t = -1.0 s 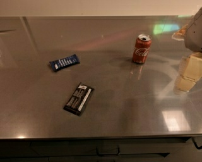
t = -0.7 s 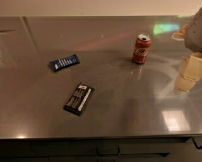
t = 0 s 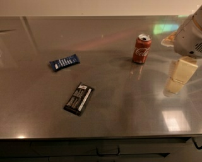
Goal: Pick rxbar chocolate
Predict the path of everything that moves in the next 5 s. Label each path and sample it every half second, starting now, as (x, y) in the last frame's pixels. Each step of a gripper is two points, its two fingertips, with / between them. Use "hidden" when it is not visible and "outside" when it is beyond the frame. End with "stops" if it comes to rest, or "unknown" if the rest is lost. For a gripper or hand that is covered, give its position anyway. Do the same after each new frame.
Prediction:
black chocolate RXBAR: (79, 99) (79, 99) (79, 99) (79, 99) (79, 99) (79, 99) (79, 99) (79, 99) (79, 99) (79, 99) (74, 100)
robot gripper: (162, 43)/(166, 95) (139, 55)/(146, 103) (120, 62)/(129, 110) (104, 65)/(114, 116) (92, 65)/(101, 116) (87, 66)/(96, 114) (83, 70)/(92, 115) (81, 73)/(90, 115) (80, 75)/(88, 113) (80, 77)/(86, 111) (80, 81)/(83, 103)

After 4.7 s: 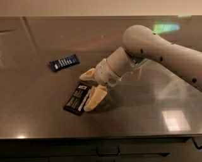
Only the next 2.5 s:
black chocolate RXBAR: (79, 99) (72, 100) (68, 103) (69, 101) (70, 95) (71, 81)
robot gripper: (80, 78)/(86, 110) (79, 82)/(82, 100) (80, 91)/(81, 98) (80, 89)/(82, 94) (80, 82)/(81, 87) (81, 68)/(83, 73)

